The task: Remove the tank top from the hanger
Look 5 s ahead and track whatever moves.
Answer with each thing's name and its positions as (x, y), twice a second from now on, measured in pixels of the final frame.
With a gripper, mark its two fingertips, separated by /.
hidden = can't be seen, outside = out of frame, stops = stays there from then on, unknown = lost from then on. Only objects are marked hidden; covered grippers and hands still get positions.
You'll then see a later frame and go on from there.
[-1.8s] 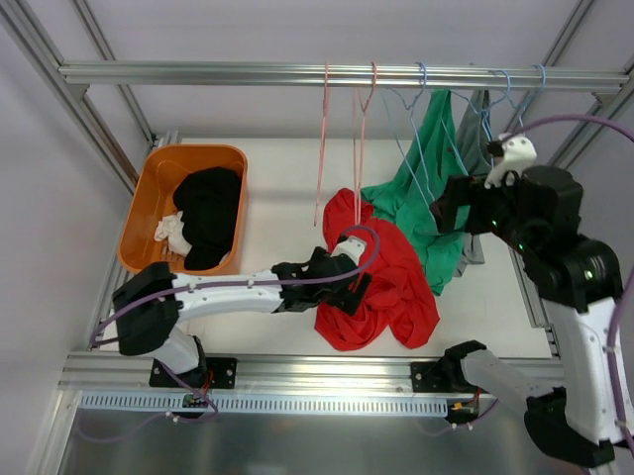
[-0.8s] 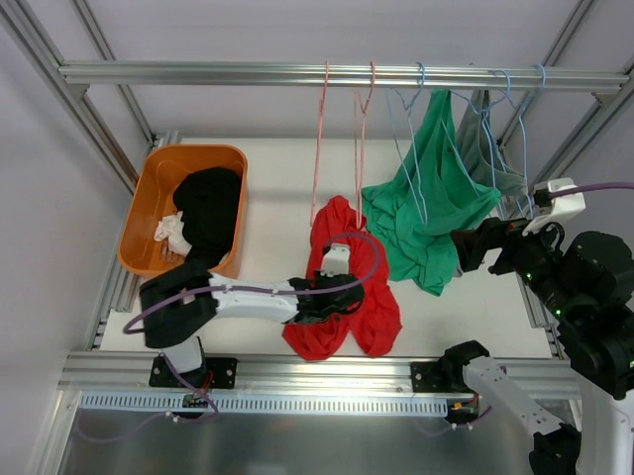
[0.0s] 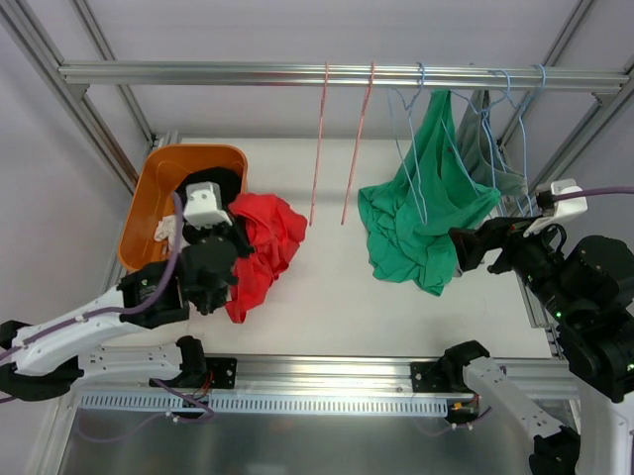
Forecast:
red tank top: (258, 247) (201, 198) (206, 219) (199, 228) stops
green tank top: (426, 208) (426, 208) (426, 208) (426, 208) (426, 208) (419, 208) (421, 207) (428, 214) (437, 235) (442, 247) (443, 247)
blue wire hanger: (477, 143) (477, 143) (477, 143) (477, 143) (477, 143) (462, 146) (468, 143) (483, 173) (499, 220) (508, 242) (509, 242)
robot's left gripper: (238, 212)/(240, 212) (170, 131)/(172, 131) (162, 181)/(195, 167) (187, 191)/(227, 181) (224, 248)/(257, 250) (229, 252)/(260, 255) (235, 235)/(264, 240) (298, 207)/(323, 231) (424, 167)/(451, 202) (454, 186)/(469, 210) (458, 184)/(458, 185)
robot's right gripper: (451, 227)/(495, 218) (448, 223)/(490, 212) (437, 214)/(478, 205) (447, 168)/(491, 162) (474, 157)/(496, 154) (467, 158)/(467, 158) (467, 154)/(467, 154) (487, 190)/(487, 190) (505, 270)/(506, 270) (506, 274)/(506, 274) (514, 276)/(514, 276)

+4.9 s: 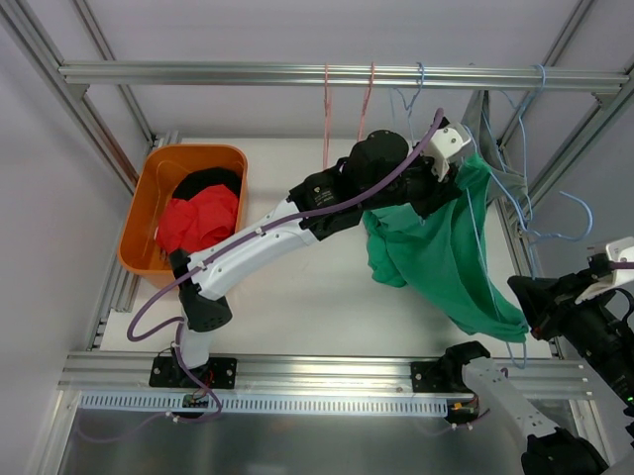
green tank top: (443, 247) (443, 245) (441, 241) (430, 268) (408, 286) (405, 289) stops
blue wire hanger: (510, 240) (506, 248) (529, 262) (534, 211) (540, 151) (530, 157) (480, 149) (457, 141) (448, 143) stops
robot's left gripper: (458, 187)/(461, 191) (437, 155)/(438, 156) (430, 115)/(431, 115) (441, 252)/(441, 253) (360, 336)/(361, 336) (323, 282)/(329, 285) (295, 282)/(327, 300) (291, 292)/(321, 313) (299, 296)/(328, 319) (339, 288)/(369, 310) (388, 282)/(419, 301)
robot's right gripper: (513, 276)/(513, 276) (511, 278)/(511, 278) (534, 305)/(534, 305) (537, 282)/(537, 282) (512, 196)/(512, 196) (503, 252)/(503, 252) (471, 166)/(471, 166) (461, 143)/(461, 143) (455, 154)/(455, 154) (449, 176)/(493, 171) (496, 224)/(550, 226)

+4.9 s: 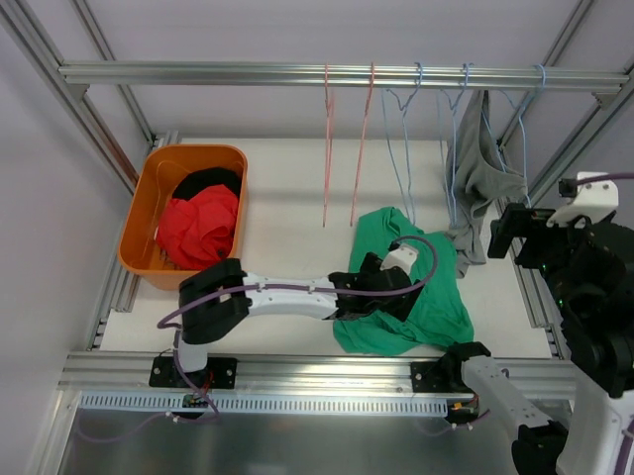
green tank top: (403, 288) (396, 289) (339, 294) (286, 242) (233, 191) (174, 198) (187, 209) (200, 199) (201, 211) stops
robot's left gripper: (377, 283)/(408, 303) (396, 281)/(420, 295) (323, 297)/(325, 298) (260, 246)/(262, 246) (184, 134)/(186, 133) (139, 132)/(141, 131) (210, 169)/(212, 168) (205, 151)/(207, 150) (192, 189)/(193, 188) (190, 201)/(206, 188) (155, 179)/(189, 160)
robot's right gripper: (495, 220)/(548, 222) (484, 231)/(536, 228) (483, 233)/(534, 228) (475, 225)/(525, 219) (471, 215)/(519, 209) (466, 213)/(514, 206) (453, 212)/(497, 205) (449, 211)/(493, 203) (448, 211)/(491, 204) (447, 208)/(490, 202) (489, 161)/(538, 160)

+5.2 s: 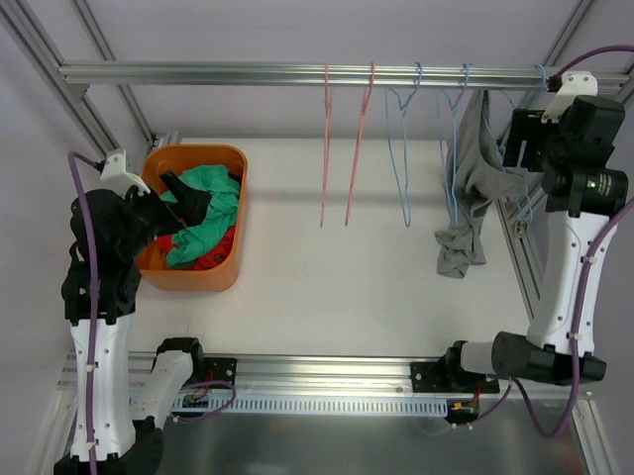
gray tank top: (474, 188) (475, 187) (475, 186) (468, 220) (458, 262) (444, 280) (409, 278) (406, 273) (403, 268) (396, 270) (378, 284)
blue wire hanger: (451, 141) (446, 141) (441, 141) (438, 141) (439, 141) (449, 141) (446, 141) stops
blue wire hanger: (510, 146) (513, 138) (517, 129) (507, 182) (493, 248) (488, 265) (470, 249) (463, 240) (458, 233) (449, 228) (433, 222)
robot's left gripper: (173, 201)/(209, 192) (198, 223)/(230, 222) (207, 221)/(237, 220) (230, 212)/(258, 221) (281, 204)/(306, 226) (368, 209)/(390, 252) (392, 175)/(416, 206) (375, 179)/(401, 210) (385, 168)/(397, 181) (369, 163)/(370, 164) (271, 148)/(272, 148)
robot's right gripper: (512, 147)/(553, 148) (509, 149)/(509, 149) (508, 143)/(508, 143) (499, 192)/(499, 192) (483, 274)/(483, 274) (488, 325)/(488, 325) (474, 294)/(474, 294) (467, 269)/(467, 269) (458, 271)/(458, 271) (452, 271)/(452, 271) (451, 294)/(451, 294)

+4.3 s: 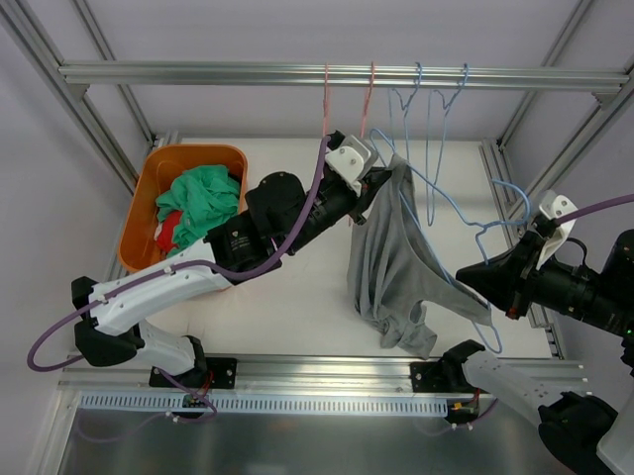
gray tank top: (401, 265) (384, 279) (367, 293) (353, 311) (343, 324) (339, 327) stops
blue wire hanger: (455, 230) (438, 224) (422, 218) (439, 207) (513, 223) (517, 206) (499, 172) (482, 140) (482, 137) (481, 142) (479, 142)
robot's left gripper: (389, 169)/(390, 170) (284, 142)/(285, 142) (294, 184)/(295, 185) (330, 304)/(331, 304) (300, 292)/(301, 292) (297, 277)/(298, 278) (287, 276)/(287, 276) (286, 279)/(287, 280) (277, 279)/(310, 298) (301, 287)/(330, 310) (308, 288)/(336, 312)
robot's right gripper: (457, 271)/(457, 271) (435, 293)/(435, 293) (465, 310)/(465, 310) (422, 221)/(422, 221) (543, 250)/(543, 250) (486, 223)/(486, 223) (483, 183)/(483, 183) (473, 152)/(473, 152) (474, 149)/(474, 149) (473, 155)/(474, 155) (463, 163)/(486, 165)

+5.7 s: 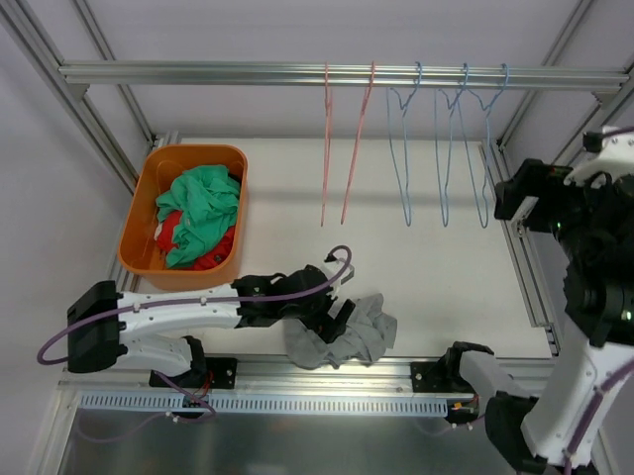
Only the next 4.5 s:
gray tank top: (338, 331) (349, 328) (301, 302) (250, 241) (212, 212) (191, 219) (181, 221) stops
robot's left gripper: (319, 305)/(344, 330) (340, 328)/(342, 330) (293, 296)/(297, 297) (243, 244)/(247, 244) (192, 192)/(197, 190) (184, 233)/(187, 230) (139, 199)/(172, 173) (135, 239)/(179, 227) (147, 265)/(189, 257) (146, 264)/(188, 255)
robot's right gripper: (500, 184)/(552, 190) (475, 213)/(524, 207) (469, 210)/(516, 202) (469, 211)/(516, 201) (467, 207)/(514, 195) (450, 209)/(489, 193) (440, 209)/(475, 194) (463, 244)/(508, 243) (482, 277)/(531, 278) (483, 276)/(532, 278)

